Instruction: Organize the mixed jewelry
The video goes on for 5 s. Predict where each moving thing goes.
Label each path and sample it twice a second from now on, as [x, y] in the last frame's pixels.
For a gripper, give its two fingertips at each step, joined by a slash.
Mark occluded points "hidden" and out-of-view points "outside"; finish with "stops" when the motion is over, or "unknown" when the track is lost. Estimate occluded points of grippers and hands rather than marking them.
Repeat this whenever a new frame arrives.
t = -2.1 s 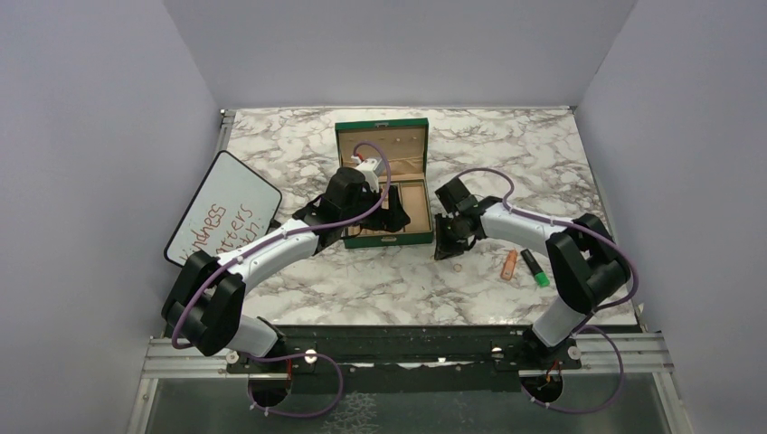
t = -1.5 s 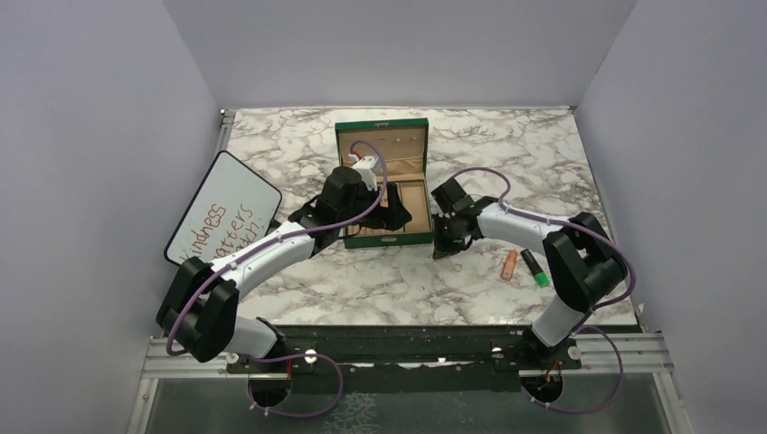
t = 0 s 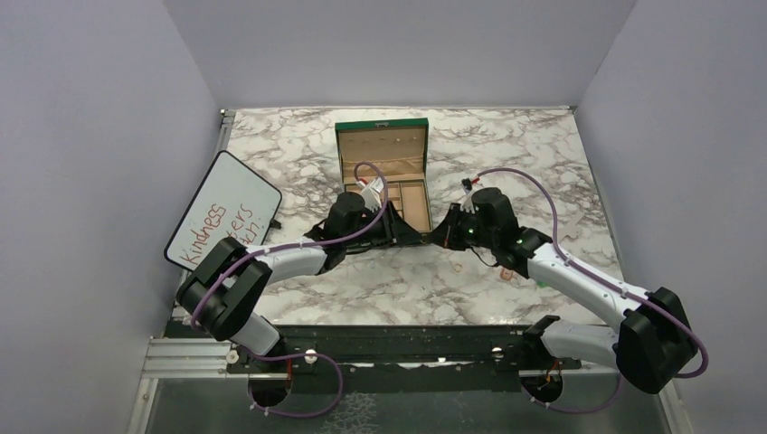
small gold ring: [425, 240] [425, 240] [422, 227] [422, 220] [424, 222] [427, 221] [424, 219] [408, 211] [389, 212] hidden hidden
robot's left gripper: [418, 237]/[422, 236] [423, 240]/[423, 240] [422, 228]/[422, 228] [424, 218]/[424, 218] [424, 221]/[424, 221] [423, 220]/[423, 220] [401, 215]/[407, 210] [351, 195]/[374, 190] [323, 199]/[351, 197] [311, 197]/[341, 195] [307, 197]/[337, 195]
robot's right gripper: [427, 238]/[427, 238] [427, 238]/[427, 238] [423, 224]/[437, 230] [422, 215]/[426, 221] [428, 214]/[428, 217] [428, 218]/[428, 218] [426, 217]/[426, 217] [414, 209]/[414, 209] [383, 212]/[383, 212] [377, 222]/[377, 222] [379, 221]/[379, 221]

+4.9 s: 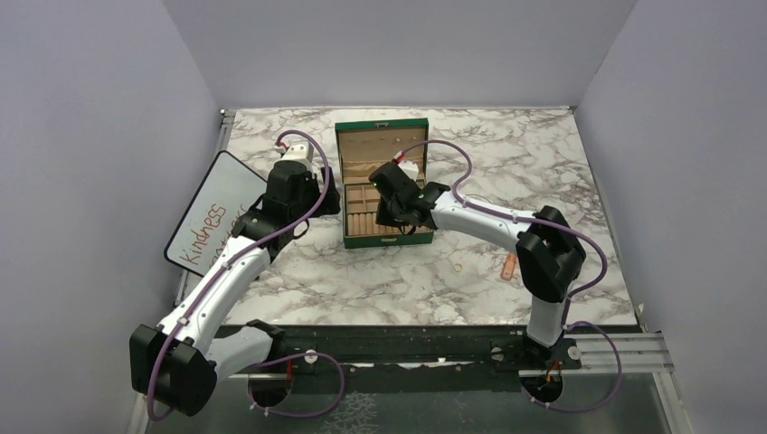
robot's left gripper: [308, 197]/[338, 195] [302, 195]/[333, 193] [301, 195]/[332, 193] [301, 195]/[332, 193] [302, 196]/[332, 193] [304, 195]/[335, 192] [310, 196]/[344, 195] [317, 197]/[350, 198] stops
robot's right gripper: [379, 220]/[379, 220] [379, 223]/[379, 223] [379, 222]/[379, 222] [379, 219]/[379, 219] [379, 221]/[379, 221] [368, 211]/[379, 213] [432, 198]/[444, 201] [460, 249]/[473, 251] [458, 260]/[468, 261] [458, 260]/[467, 261] [463, 265]/[469, 266]

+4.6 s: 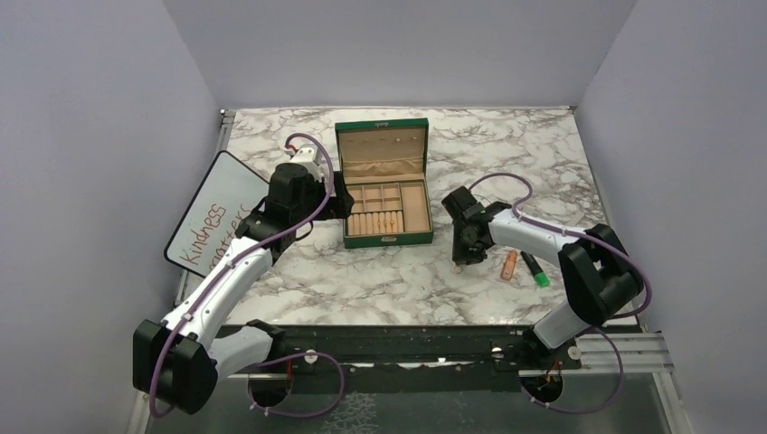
small gold ring: [457, 266] [458, 269] [459, 272] [460, 274] [459, 272] [453, 263] [442, 250] [439, 246] [439, 244] [436, 239] [433, 230]
robot's left gripper: [320, 199]/[353, 200] [320, 199]/[353, 200] [321, 200]/[353, 200] [322, 201]/[354, 201] [331, 207]/[362, 207] [378, 221]/[404, 222] [422, 251]/[437, 252] [435, 244]/[441, 244] [439, 244]/[439, 244] [434, 242]/[434, 242] [433, 227]/[433, 227]
robot's right gripper: [459, 261]/[467, 262] [464, 266]/[470, 267] [462, 265]/[469, 266] [464, 272]/[467, 273] [465, 271]/[465, 271] [458, 260]/[458, 260] [446, 243]/[446, 243] [442, 243]/[442, 243] [442, 244]/[442, 244] [442, 233]/[452, 239] [433, 217]/[441, 224]

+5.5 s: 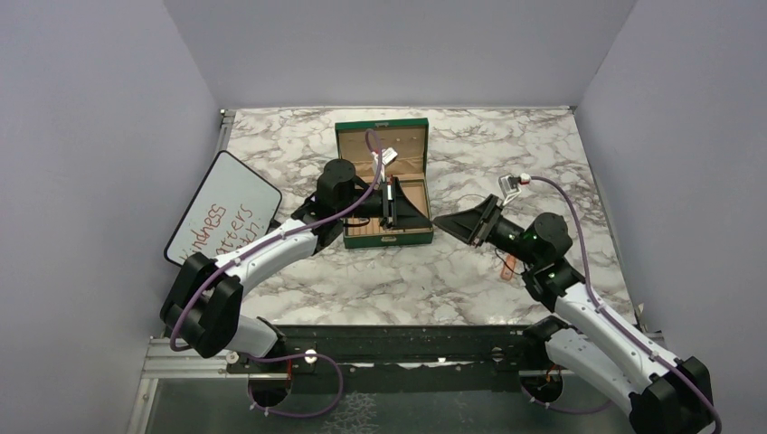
small gold ring: [433, 223] [431, 223] [431, 222] [430, 220] [429, 219] [428, 219] [427, 216] [416, 221] [403, 221] hidden hidden
robot's left gripper: [432, 224]/[432, 224] [433, 223]/[433, 223] [429, 220]/[429, 220] [428, 220]/[428, 220] [428, 221]/[428, 221] [428, 222]/[428, 222] [402, 221]/[412, 215] [334, 175]/[366, 174] [323, 180]/[356, 181] stops
robot's right gripper: [435, 218]/[436, 221] [434, 222]/[434, 223] [434, 222]/[434, 223] [432, 219]/[433, 220] [430, 217]/[431, 220] [430, 218]/[430, 218] [433, 214]/[433, 214] [419, 219]/[419, 219] [402, 216]/[402, 216] stops

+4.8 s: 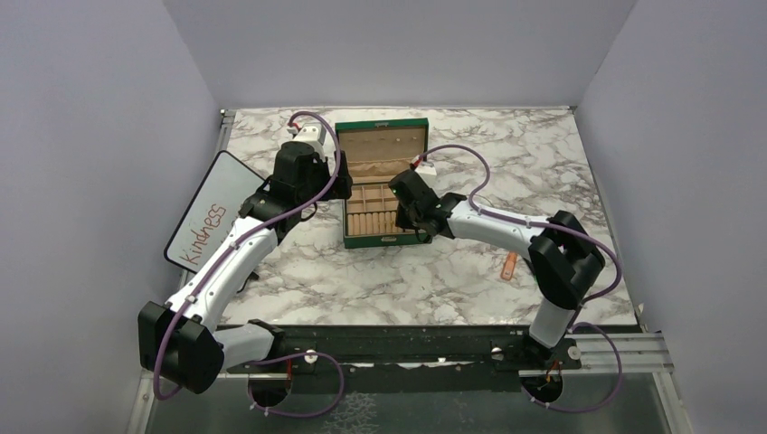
thin silver bangle: [473, 211] [473, 211] [473, 211] [473, 211] [473, 211] [473, 211] [476, 213] [477, 213] [475, 205] [460, 205] [421, 223]
robot's left gripper: [318, 179]/[351, 180] [318, 180]/[351, 181] [318, 181]/[351, 182] [318, 182]/[351, 182] [318, 182]/[351, 182] [320, 181]/[353, 181] [320, 182]/[353, 182] [320, 182]/[353, 182] [325, 183]/[357, 183] [342, 187]/[371, 185] [377, 189]/[396, 179]
robot's right gripper: [400, 218]/[400, 218] [400, 219]/[400, 219] [397, 220]/[399, 220] [396, 214]/[402, 215] [421, 195]/[427, 197] [457, 201]/[472, 205] [453, 205]/[465, 207] [458, 210]/[460, 210] [462, 196]/[463, 196] [454, 188]/[454, 188] [406, 217]/[406, 217]

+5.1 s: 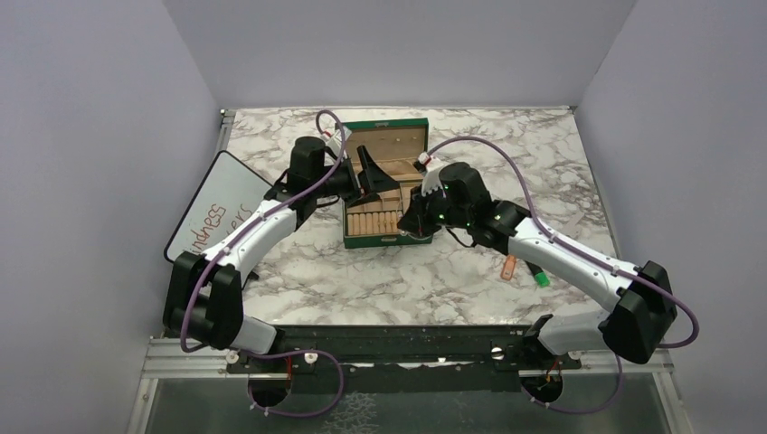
thin silver bangle: [412, 228] [405, 226] [400, 221] [399, 206] [396, 194] [392, 185] [391, 185] [389, 183] [381, 181] [363, 166] [352, 157]
robot's left gripper: [381, 195]/[399, 184] [391, 209]/[398, 203] [394, 203]/[394, 203] [391, 192]/[391, 192] [383, 179]/[383, 179] [382, 176]/[382, 176] [381, 175]/[381, 175] [379, 173]/[379, 173] [343, 175]/[367, 173] [299, 165]/[335, 163] [297, 166]/[333, 165]
robot's right gripper: [399, 224]/[399, 224] [388, 232]/[388, 232] [385, 232]/[390, 228] [407, 207]/[422, 199] [405, 203]/[424, 203] [398, 190]/[406, 191] [397, 192]/[402, 193] [398, 192]/[400, 192] [397, 185]/[397, 185] [374, 172]/[374, 172] [370, 158]/[370, 158]

